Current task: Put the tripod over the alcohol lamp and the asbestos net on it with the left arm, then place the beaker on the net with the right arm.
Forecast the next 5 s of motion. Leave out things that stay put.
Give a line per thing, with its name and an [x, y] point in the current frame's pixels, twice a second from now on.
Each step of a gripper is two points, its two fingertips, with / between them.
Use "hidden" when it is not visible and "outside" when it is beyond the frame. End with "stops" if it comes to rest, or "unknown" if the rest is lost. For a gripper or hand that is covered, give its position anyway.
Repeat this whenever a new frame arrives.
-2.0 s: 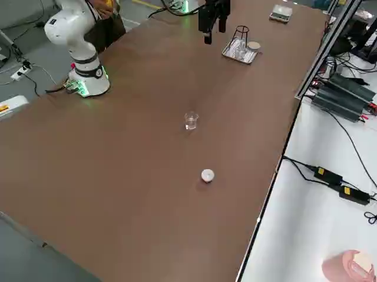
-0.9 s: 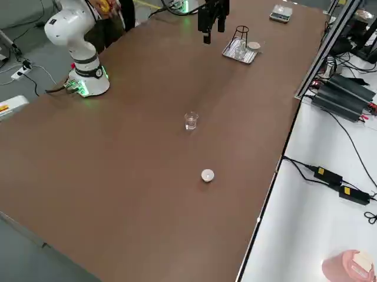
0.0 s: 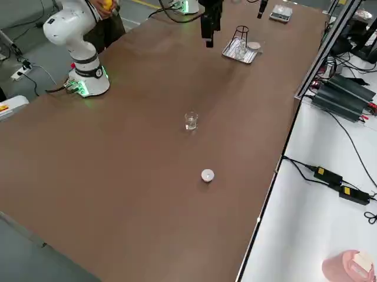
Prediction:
left gripper: [210, 47]/[217, 31] [207, 70]/[213, 49] [204, 92]/[209, 67] [201, 115]/[204, 86] [198, 120]/[197, 96] [194, 126]/[189, 106] [191, 132]/[181, 116] [195, 132]/[186, 117] [196, 134]/[187, 119] [195, 135]/[186, 121] [198, 132]/[189, 120]
right gripper: [259, 18]/[261, 13] [253, 28]/[256, 22] [248, 37]/[250, 31] [243, 46]/[245, 41] [243, 48]/[245, 42] [242, 49]/[244, 43] [242, 50]/[244, 44] stops

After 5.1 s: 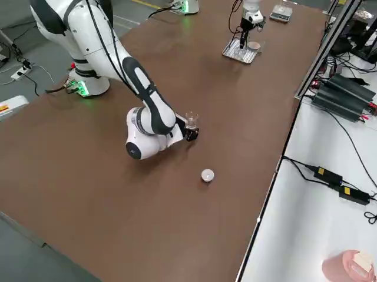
glass alcohol lamp: [240, 51] [243, 47] [245, 43] [233, 49] [226, 58] [223, 67] stops
left gripper: [199, 132]/[190, 119] [199, 131]/[190, 119] [199, 130]/[190, 119] [199, 129]/[190, 118] [200, 127]/[190, 118] [201, 127]/[190, 118] stops
right gripper: [241, 49]/[242, 46] [244, 43]/[245, 40] [247, 38]/[248, 35] [235, 44]/[236, 42] [227, 53]/[228, 51] [224, 62]/[225, 59] [226, 62]/[227, 57] [228, 59]/[230, 52] [239, 42]/[241, 36] [250, 25]/[252, 19] [248, 24]/[250, 19]

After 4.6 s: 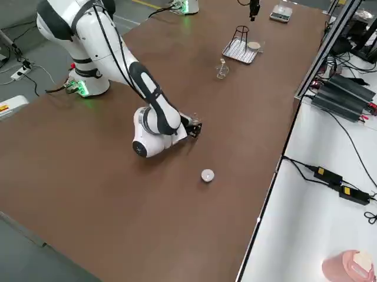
black metal tripod: [240, 38] [240, 38] [240, 38] [240, 38] [239, 38] [239, 38] [239, 38] [241, 38] [240, 39] [230, 46] [224, 53]
right gripper: [252, 21]/[254, 16] [247, 25]/[249, 19] [242, 28]/[244, 23] [239, 31]/[241, 25] [239, 31]/[241, 27] [240, 31]/[241, 28] [240, 31]/[242, 29] [241, 31]/[242, 28] [240, 32]/[241, 30] [230, 40]/[231, 37] [225, 46]/[226, 44]

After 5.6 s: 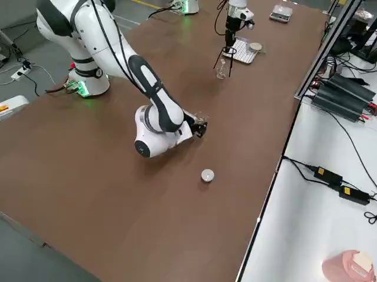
black metal tripod: [226, 59] [224, 61] [222, 63] [222, 64] stops
right gripper: [227, 53]/[228, 51] [225, 55]/[226, 52] [223, 56]/[224, 54] [223, 57]/[224, 55] [223, 58]/[224, 55] [223, 59]/[225, 54] [224, 59]/[225, 53] [229, 56]/[230, 50] [240, 47]/[241, 42] [252, 39]/[252, 34] [262, 32]/[261, 27]

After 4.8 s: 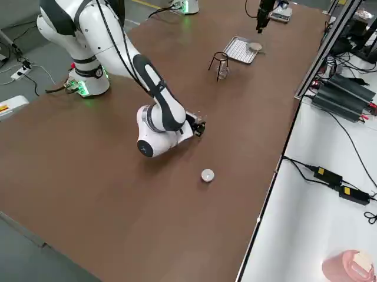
right gripper: [259, 33]/[258, 29] [267, 29]/[266, 26] [273, 27]/[271, 24] [269, 33]/[267, 28] [267, 37]/[265, 31] [266, 39]/[265, 34] [267, 41]/[265, 36] [267, 44]/[265, 38] [266, 45]/[265, 40] stops

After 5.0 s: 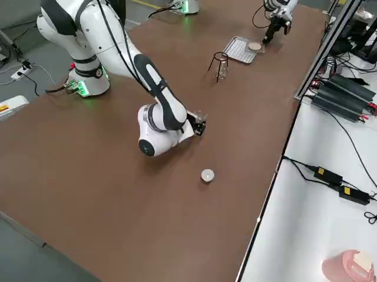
square asbestos net: [254, 46] [254, 46] [255, 45] [255, 42] [254, 37] [250, 40] [242, 44] [235, 48] [227, 52] [222, 53] [219, 54]
right gripper: [265, 44]/[263, 41] [263, 44]/[262, 42] [264, 42]/[263, 40] [264, 38]/[263, 36] [265, 33]/[263, 31] [260, 36]/[258, 34] [252, 40]/[251, 38] [244, 44]/[243, 42] [236, 48]/[235, 46] [232, 50]/[230, 48] [229, 50]/[228, 49]

